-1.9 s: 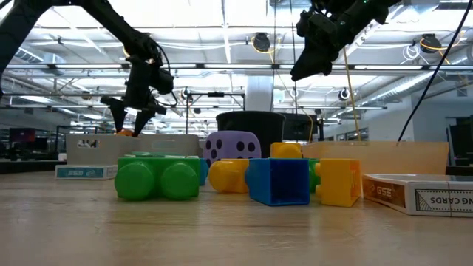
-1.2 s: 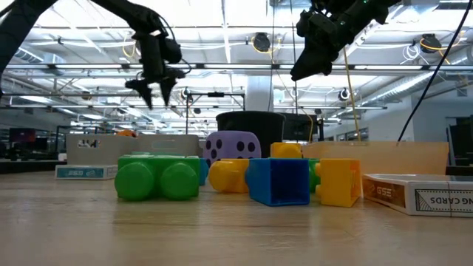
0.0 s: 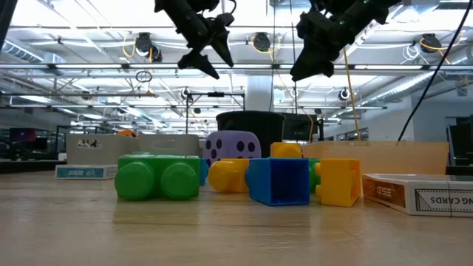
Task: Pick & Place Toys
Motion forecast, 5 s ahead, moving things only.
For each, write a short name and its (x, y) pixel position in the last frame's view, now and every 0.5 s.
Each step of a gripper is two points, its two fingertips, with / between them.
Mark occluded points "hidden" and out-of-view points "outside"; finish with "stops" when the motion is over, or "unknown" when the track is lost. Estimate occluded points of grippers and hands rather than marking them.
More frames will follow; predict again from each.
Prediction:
robot's left gripper: (219, 78)/(233, 66) (208, 62)/(219, 41) (172, 51)/(179, 24) (164, 35)/(160, 3) (160, 42)/(153, 13) (154, 50)/(147, 22) (154, 50)/(147, 23) (154, 52)/(150, 24) stops
robot's right gripper: (291, 75)/(293, 81) (293, 91)/(294, 100) (271, 33)/(269, 47) (263, 0)/(265, 17) outside outside outside outside outside outside outside

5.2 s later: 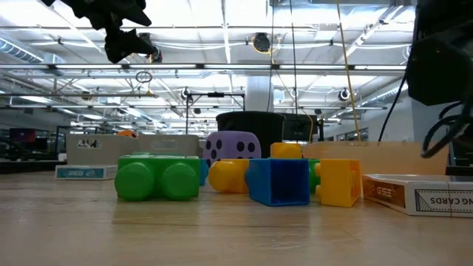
robot's left gripper: (155, 53)/(151, 26) (155, 53)/(151, 26) (154, 54)/(150, 27) (154, 54)/(151, 27) (154, 54)/(150, 27) (154, 54)/(150, 27) (154, 54)/(150, 27) (157, 66)/(155, 41) (167, 59)/(165, 31) stops
robot's right gripper: outside outside outside (421, 119)/(424, 125) (366, 61)/(367, 75) (423, 71)/(428, 90) (456, 85)/(462, 105) outside outside/(469, 163) outside outside

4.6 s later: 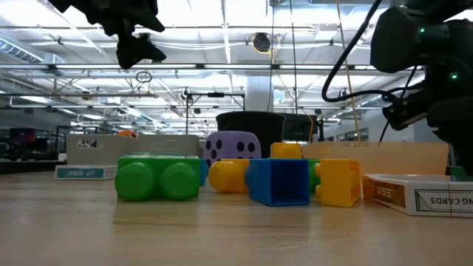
green playing card box: (469, 174) (464, 171) (372, 111) (306, 23) hidden hidden hidden hidden hidden hidden hidden
robot's left gripper: (167, 59)/(164, 31) (167, 59)/(164, 31) (177, 41)/(173, 10) (188, 2)/outside outside outside outside outside outside outside outside
robot's right gripper: outside outside (359, 121)/(369, 131) outside/(279, 15) outside outside outside outside stops

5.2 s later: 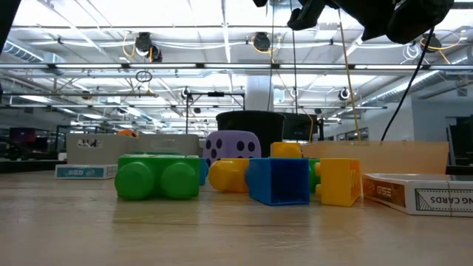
robot's left gripper: outside outside outside outside outside (270, 11)/(274, 3) (262, 9)/(276, 6) (276, 3)/(289, 7) (275, 4)/(288, 8) (283, 5)/(294, 6) (283, 0)/(290, 0)
robot's right gripper: outside outside outside outside (269, 12)/(265, 26) (281, 0)/(275, 13) (285, 12)/(280, 23) (277, 1)/(272, 13) outside/(269, 10) stops

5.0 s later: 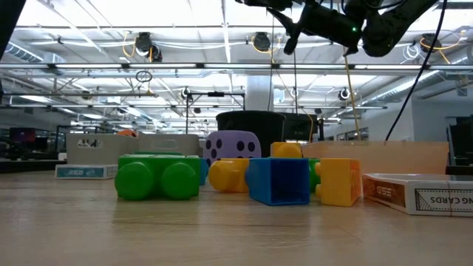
green playing card box: (279, 1) hidden hidden hidden hidden (177, 81) (164, 97) (176, 111) (183, 126) hidden hidden
robot's left gripper: (283, 0)/(290, 0) outside outside (222, 27)/(226, 21) (220, 76)/(225, 69) (184, 88)/(190, 82) (176, 103)/(182, 98) (183, 120)/(188, 118) (187, 135)/(193, 133) (179, 150)/(185, 149) (179, 151)/(186, 151)
robot's right gripper: outside/(268, 9) outside/(271, 5) outside/(281, 6) outside/(279, 6) outside/(272, 10) (274, 4)/(268, 24) (265, 29)/(264, 49) (263, 26)/(261, 48) (262, 31)/(261, 52) (262, 37)/(262, 58) (262, 37)/(262, 58)

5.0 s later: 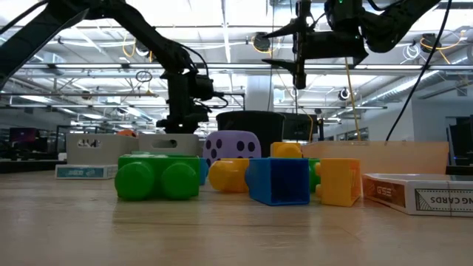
robot's left gripper: (179, 151)/(186, 151) (181, 151)/(188, 151) (182, 152)/(189, 151) (181, 151)/(188, 152) (180, 151)/(190, 151) (187, 127)/(196, 125) (197, 51)/(201, 46) (189, 9)/(190, 1) (186, 17)/(187, 5) (127, 80)/(133, 70) (108, 62)/(113, 54)
robot's right gripper: (262, 37)/(262, 58) (262, 37)/(262, 58) (262, 37)/(262, 58) (262, 37)/(262, 58) (262, 37)/(262, 58) (262, 37)/(262, 58) (263, 32)/(262, 54) (261, 20)/(259, 45) outside/(257, 23) outside/(248, 11) outside/(241, 0)

